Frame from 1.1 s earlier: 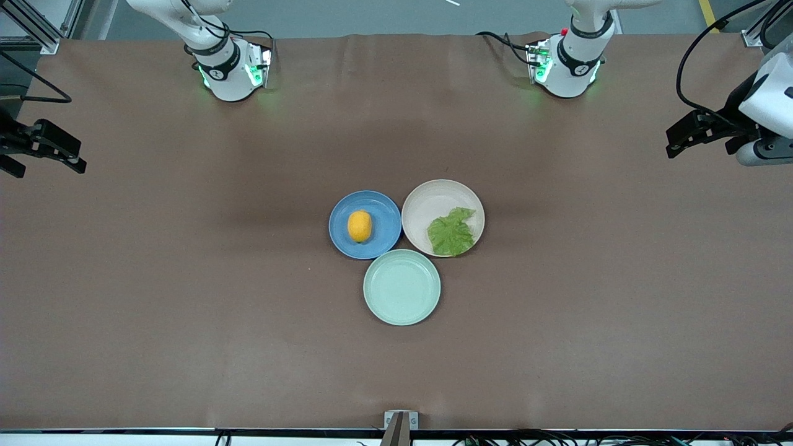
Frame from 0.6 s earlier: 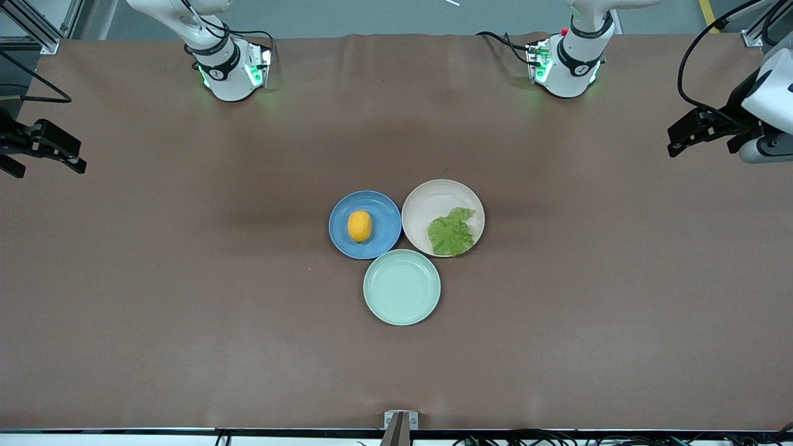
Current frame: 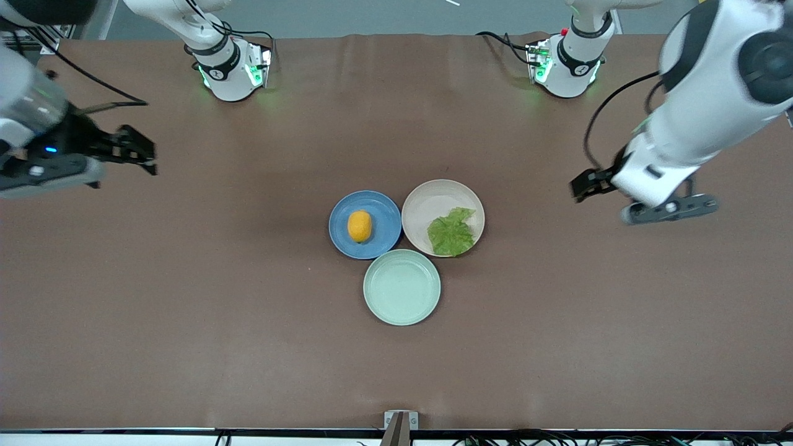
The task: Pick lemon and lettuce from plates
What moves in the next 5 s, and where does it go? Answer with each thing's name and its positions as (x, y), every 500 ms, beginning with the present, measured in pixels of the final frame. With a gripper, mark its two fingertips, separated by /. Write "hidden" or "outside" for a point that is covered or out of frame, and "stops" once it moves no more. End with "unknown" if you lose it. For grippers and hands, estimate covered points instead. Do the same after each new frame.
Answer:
yellow lemon: (359, 227) (359, 227) (359, 227) (359, 227) (359, 227) (359, 227) (357, 226) (316, 231) (232, 242) (149, 253) (147, 256)
green lettuce leaf: (451, 233) (451, 233) (451, 233) (451, 233) (451, 233) (456, 237) (504, 242) (549, 245) (563, 248) (578, 251) (584, 253)
robot's left gripper: (579, 198)/(626, 192) (489, 219)/(524, 202) (464, 232)/(492, 211) (456, 239)/(477, 217) (453, 236)/(466, 222) (457, 237)/(458, 236) (509, 245)/(510, 244) (571, 245)/(572, 244) (591, 252)/(592, 251) (590, 258)/(594, 251) (602, 263)/(624, 235)
robot's right gripper: (99, 183)/(152, 171) (188, 205)/(235, 190) (293, 203)/(334, 196) (339, 220)/(373, 218) (339, 226)/(372, 225) (341, 227)/(370, 225) (349, 225)/(370, 224) (303, 212)/(327, 212) (148, 234)/(174, 233) (128, 250)/(151, 248) (135, 259)/(156, 257)

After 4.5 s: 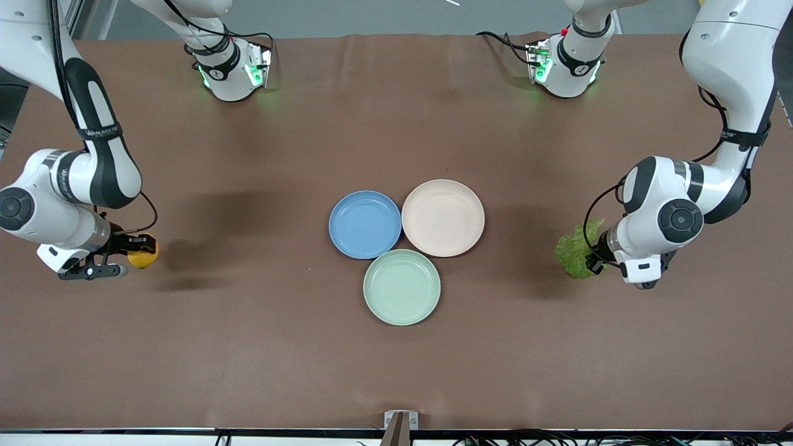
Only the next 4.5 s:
robot's left gripper: (590, 259)/(595, 251) (603, 262)/(627, 233) (626, 244)/(661, 218) (645, 214)/(690, 192) (664, 176)/(716, 158) (667, 154)/(717, 143) (656, 142)/(706, 133) stops
robot's right gripper: (127, 252)/(150, 250) (135, 259)/(156, 257) (116, 256)/(152, 253) (101, 209)/(146, 206) (62, 178)/(114, 175) (45, 174)/(98, 171) (36, 173)/(90, 170) stops

